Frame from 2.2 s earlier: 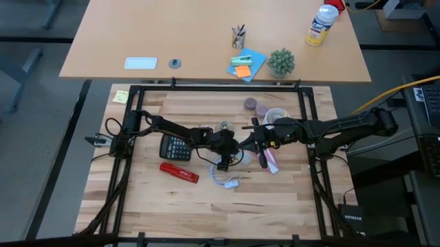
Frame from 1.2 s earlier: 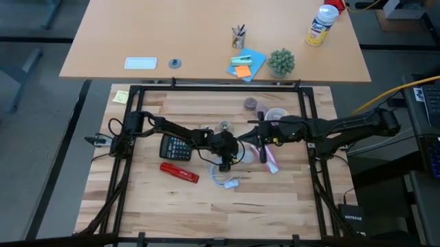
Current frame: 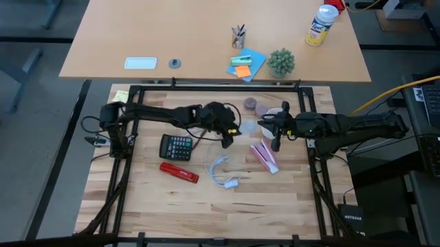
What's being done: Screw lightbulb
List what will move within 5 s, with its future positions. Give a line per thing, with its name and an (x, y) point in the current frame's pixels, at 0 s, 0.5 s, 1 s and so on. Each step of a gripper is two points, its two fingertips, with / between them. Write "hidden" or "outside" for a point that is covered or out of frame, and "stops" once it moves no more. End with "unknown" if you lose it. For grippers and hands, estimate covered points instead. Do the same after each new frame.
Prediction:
white light bulb: (246, 128) (239, 110) (223, 111) (206, 113) (222, 119) stops
robot's left gripper: (240, 129)/(241, 133) (232, 112)/(234, 117) (211, 103)/(213, 107) (205, 118)/(206, 122) (223, 123)/(224, 127) stops
robot's right gripper: (258, 123)/(258, 123) (258, 123)/(259, 123) (259, 125)/(259, 124) (251, 126)/(251, 126) (238, 116)/(238, 116) (232, 116)/(232, 116) (227, 115)/(228, 115) stops

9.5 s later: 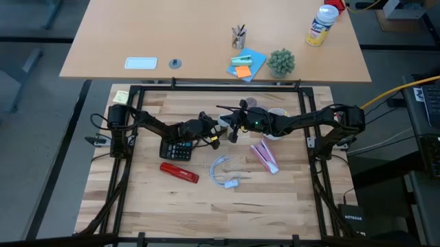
robot's left gripper: (223, 124)/(227, 132) (223, 124)/(227, 131) (223, 121)/(227, 128) (222, 121)/(227, 128) (222, 122)/(226, 129) (214, 122)/(219, 129) (216, 128)/(221, 136) (220, 128)/(222, 132) (220, 124)/(220, 124) (218, 120)/(219, 120) (216, 126)/(217, 127)

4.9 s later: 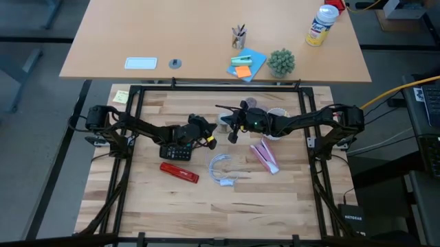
white light bulb: (223, 120) (229, 130) (235, 139) (239, 146) (240, 146) (233, 149) (233, 149) (232, 150) (229, 160) stops
round lamp socket base: (223, 124) (223, 123) (224, 123) (224, 122) (224, 122) (224, 122) (227, 125) (229, 128) (228, 146) (225, 149) (225, 149)
coiled white cord with plug: (221, 170) (221, 170) (221, 170) (221, 170) (221, 170) (221, 170) (222, 171) (222, 172) (225, 182) stops
robot's left gripper: (217, 125)/(217, 125) (218, 126)/(219, 126) (220, 125)/(220, 126) (224, 136)/(224, 138) (230, 124)/(232, 131) (218, 124)/(222, 130) (216, 114)/(220, 119) (219, 126)/(222, 132) (219, 141)/(221, 148) (214, 145)/(216, 152) (221, 159)/(222, 167)
robot's right gripper: (221, 118)/(221, 118) (222, 115)/(222, 115) (223, 110)/(223, 110) (226, 114)/(226, 114) (244, 118)/(245, 118) (246, 118)/(246, 118) stops

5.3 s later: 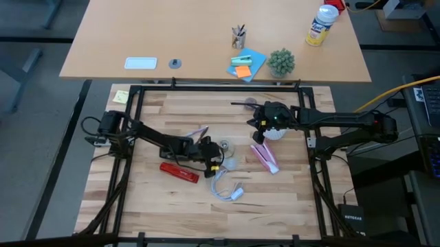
white light bulb: (228, 163) (229, 163) (230, 162) (230, 162) (232, 160) (232, 153) (231, 144) (228, 141) stops
robot's left gripper: (221, 155)/(222, 163) (224, 158)/(224, 166) (222, 160)/(223, 167) (223, 160)/(224, 166) (225, 161)/(226, 165) (227, 154)/(228, 159) (226, 146)/(227, 151) (222, 141)/(223, 146) (221, 144)/(222, 148) (224, 141)/(225, 146) (227, 139)/(228, 144)
robot's right gripper: (247, 122)/(247, 122) (247, 122)/(247, 122) (247, 123)/(247, 122) (247, 123)/(247, 123) (247, 123)/(247, 123) (244, 139)/(244, 139) (244, 147)/(244, 147) (233, 144)/(233, 144) (230, 141)/(230, 140) stops

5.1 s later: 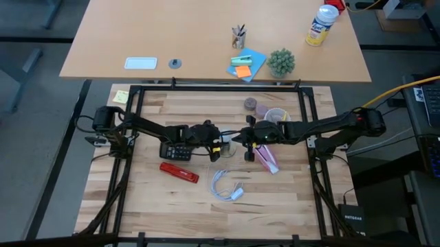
robot's right gripper: (232, 140)/(232, 140) (232, 144)/(232, 143) (231, 140)/(231, 140) (226, 132)/(226, 132) (223, 134)/(224, 134) (224, 137)/(224, 137) (225, 134)/(225, 134) (224, 132)/(224, 132) (225, 133)/(225, 133) (226, 137)/(226, 137) (224, 144)/(224, 144)

